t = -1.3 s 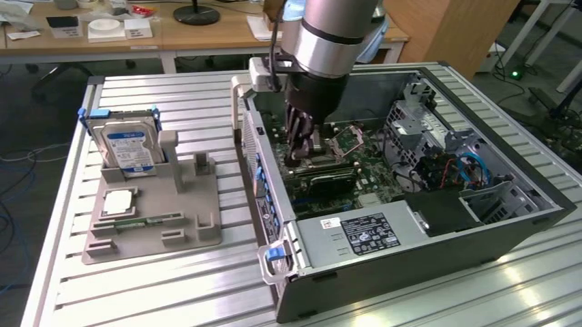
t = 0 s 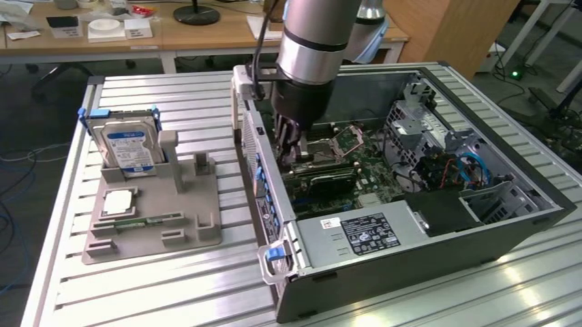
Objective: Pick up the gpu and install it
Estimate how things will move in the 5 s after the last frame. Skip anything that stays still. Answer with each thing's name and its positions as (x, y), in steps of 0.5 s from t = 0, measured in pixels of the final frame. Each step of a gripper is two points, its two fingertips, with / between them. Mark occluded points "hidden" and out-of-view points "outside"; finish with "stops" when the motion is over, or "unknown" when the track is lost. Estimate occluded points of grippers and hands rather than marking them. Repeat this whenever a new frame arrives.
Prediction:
gripper: (282, 171)/(282, 171) (282, 172)/(282, 172) (282, 172)/(282, 172) (281, 173)/(281, 174) (286, 174)/(286, 174) (290, 174)/(290, 174) (291, 176)/(292, 176) (291, 179)/(291, 179) stops

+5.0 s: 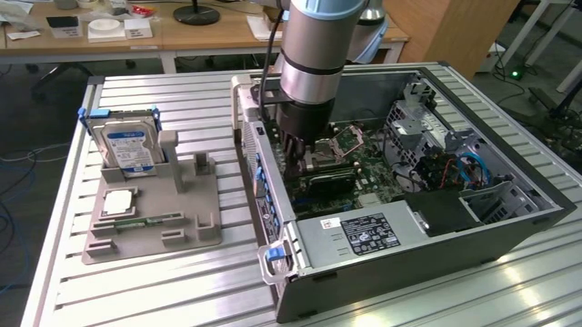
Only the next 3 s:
gripper: (290, 181)/(290, 181) (292, 180)/(292, 181) (294, 178)/(294, 178) (295, 172)/(295, 173) (298, 171)/(299, 172) (305, 170)/(305, 171) (307, 171)/(307, 171)

